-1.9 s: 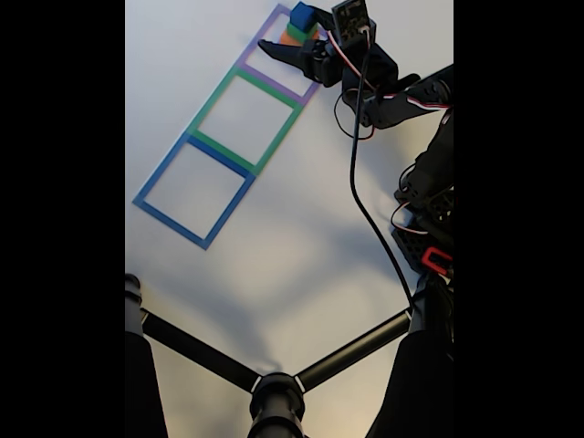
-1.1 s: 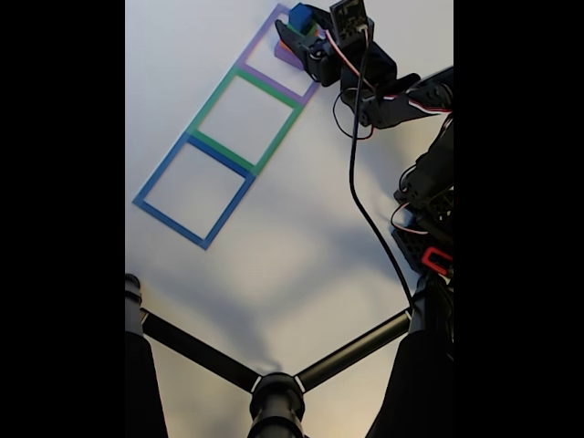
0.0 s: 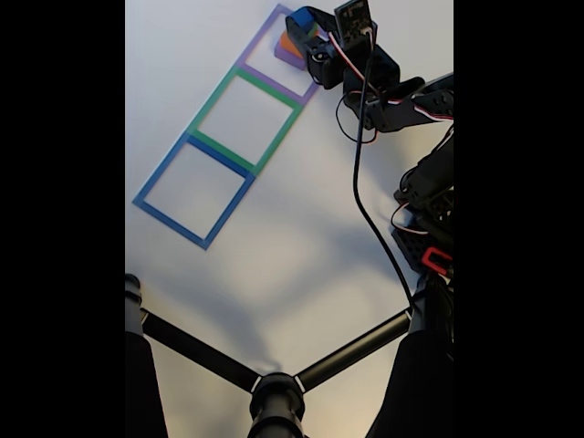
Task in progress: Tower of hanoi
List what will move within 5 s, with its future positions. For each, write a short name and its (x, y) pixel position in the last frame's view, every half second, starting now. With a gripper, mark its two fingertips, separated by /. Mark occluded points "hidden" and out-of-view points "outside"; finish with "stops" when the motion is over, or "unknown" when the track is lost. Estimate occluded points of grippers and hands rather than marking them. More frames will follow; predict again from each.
small blue cube: (303, 20) (287, 3) hidden hidden (300, 63) (287, 77) (271, 89) (260, 102) (252, 106) (252, 109) (250, 113)
black robot gripper: (287, 18)/(307, 8) (272, 6)/(291, 0) (281, 9)/(299, 0) (290, 35)/(307, 21) (288, 72)/(304, 55) (275, 84)/(290, 68) (258, 94)/(274, 78) (248, 107)/(263, 91) (240, 111)/(254, 95) (240, 114)/(253, 97) (227, 119)/(246, 94)

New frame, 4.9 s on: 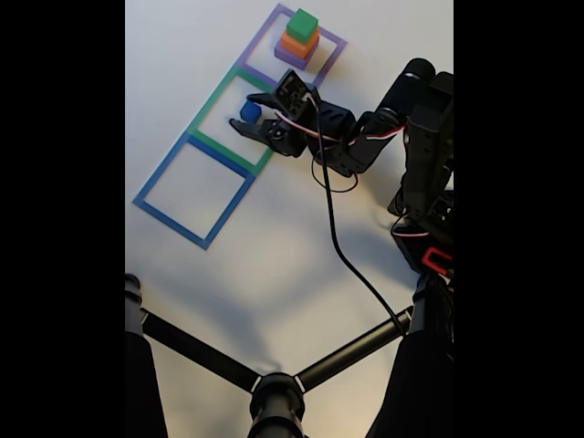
black robot gripper: (230, 120)/(248, 97) (214, 115)/(235, 84) (262, 46)/(271, 33) (276, 36)/(300, 22) (291, 27)/(329, 11) (306, 17)/(358, 0) (289, 17)/(345, 0) (288, 26)/(350, 0) (287, 35)/(349, 0) (278, 41)/(338, 3) (269, 47)/(327, 5)

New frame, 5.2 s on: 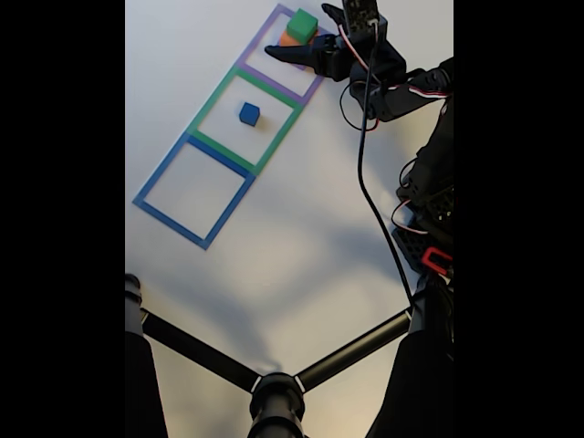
green cube: (302, 26) (302, 27) (301, 27) (301, 27) (300, 27) hidden hidden hidden (295, 37) (281, 101) (234, 131)
black robot gripper: (266, 49)/(323, 6) (264, 50)/(318, 11) (263, 51)/(313, 15) (267, 45)/(311, 16) (278, 36)/(310, 18) (281, 24)/(307, 13) (277, 11)/(303, 5) (271, 3)/(295, 0) (285, 58)/(305, 27) (274, 123)/(289, 90) (226, 149)/(237, 120)

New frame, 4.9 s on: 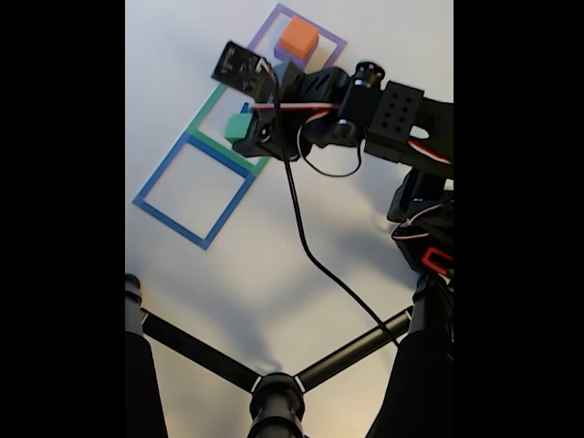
green cube: (241, 129) (207, 141) (208, 163) (209, 183) (203, 188) (196, 190) stops
black robot gripper: (234, 147)/(245, 118) (198, 156)/(209, 129) (200, 178)/(209, 150) (202, 198)/(210, 168) (195, 203)/(203, 173) (189, 211)/(197, 175) (184, 201)/(191, 162) (173, 153)/(180, 128) (258, 93)/(272, 62) (314, 58)/(337, 18) (302, 61)/(335, 17)

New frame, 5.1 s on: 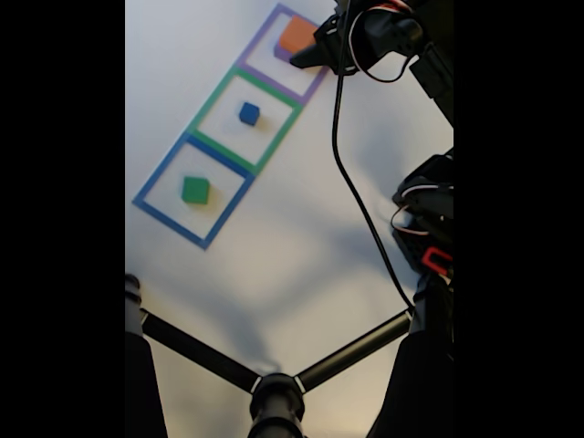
black robot gripper: (291, 61)/(327, 20) (250, 96)/(291, 50) (247, 115)/(284, 67) (245, 122)/(282, 77) (246, 134)/(280, 89) (234, 137)/(264, 90) (232, 133)/(259, 92) (231, 130)/(255, 95) (234, 134)/(255, 102) (235, 129)/(254, 102) (236, 122)/(251, 101)

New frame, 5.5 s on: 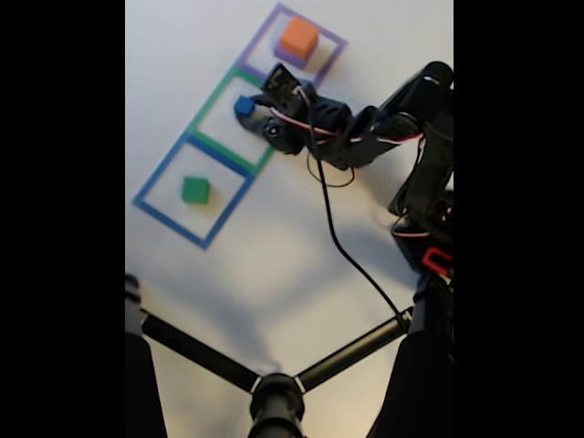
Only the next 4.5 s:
small blue cube: (245, 107) (232, 82) (250, 54) (286, 68) (258, 86) (230, 104) (207, 137) (217, 162) (207, 174) (191, 182)
black robot gripper: (236, 114)/(249, 99) (223, 91)/(237, 73) (242, 68)/(258, 47) (279, 84)/(294, 61) (251, 100)/(265, 78) (223, 117)/(235, 95) (202, 150)/(212, 127) (213, 173)/(221, 151) (202, 185)/(210, 163) (186, 193)/(193, 170)

